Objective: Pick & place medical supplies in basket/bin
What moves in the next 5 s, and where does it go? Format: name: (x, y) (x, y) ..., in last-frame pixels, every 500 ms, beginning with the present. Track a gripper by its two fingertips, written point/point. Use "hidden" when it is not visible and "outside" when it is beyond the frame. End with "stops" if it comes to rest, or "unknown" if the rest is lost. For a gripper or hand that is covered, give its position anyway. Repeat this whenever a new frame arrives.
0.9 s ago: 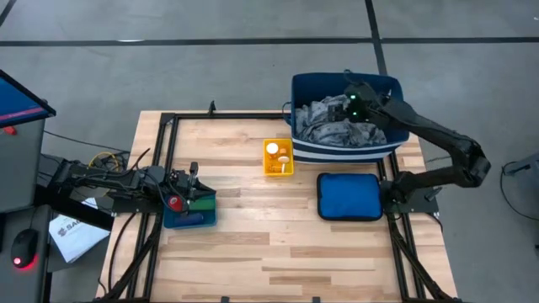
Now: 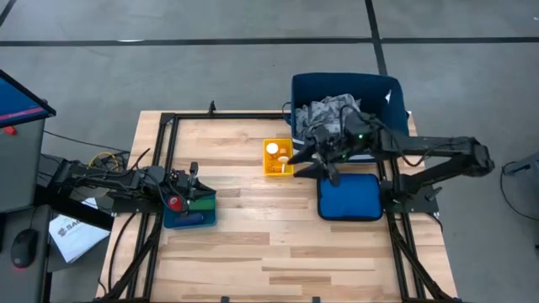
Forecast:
robot's right gripper: (293, 170)/(288, 159) (321, 208)/(319, 205) (346, 220)/(346, 220) (341, 215)/(341, 215) (341, 207)/(341, 207) (339, 196)/(339, 196) (336, 183)/(336, 183) stops

